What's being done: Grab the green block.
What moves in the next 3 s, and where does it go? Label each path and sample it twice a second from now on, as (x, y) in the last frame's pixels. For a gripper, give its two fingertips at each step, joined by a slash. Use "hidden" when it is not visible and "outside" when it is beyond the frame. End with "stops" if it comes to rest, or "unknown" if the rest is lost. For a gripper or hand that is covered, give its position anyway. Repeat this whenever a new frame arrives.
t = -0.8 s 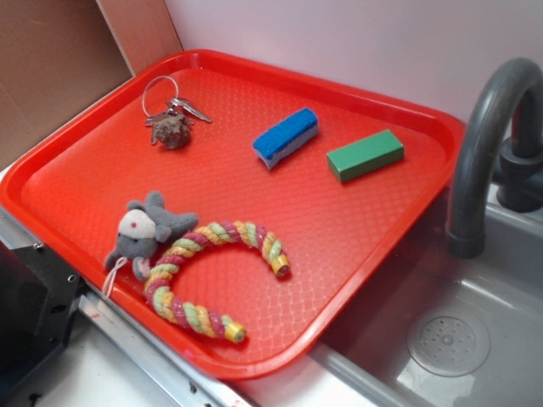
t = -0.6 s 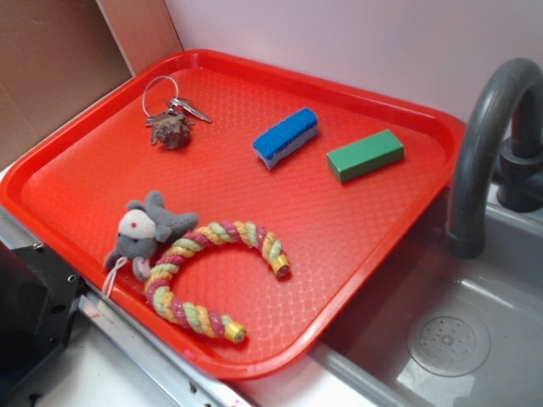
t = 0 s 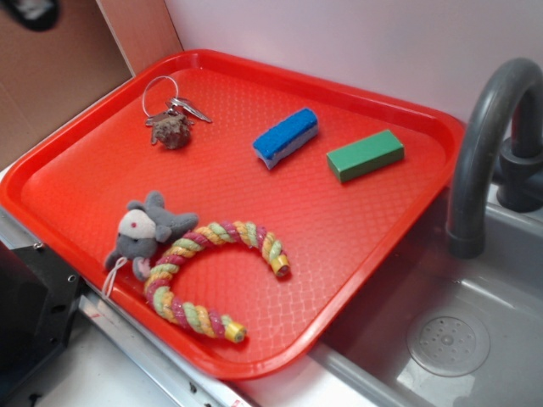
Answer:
robot's right gripper: (11, 1)/(44, 17) (165, 16)/(197, 38) (257, 50)/(296, 82) (300, 96)/(338, 133) (334, 132)/(370, 171) (354, 148)/(386, 187) (354, 153)/(378, 182)

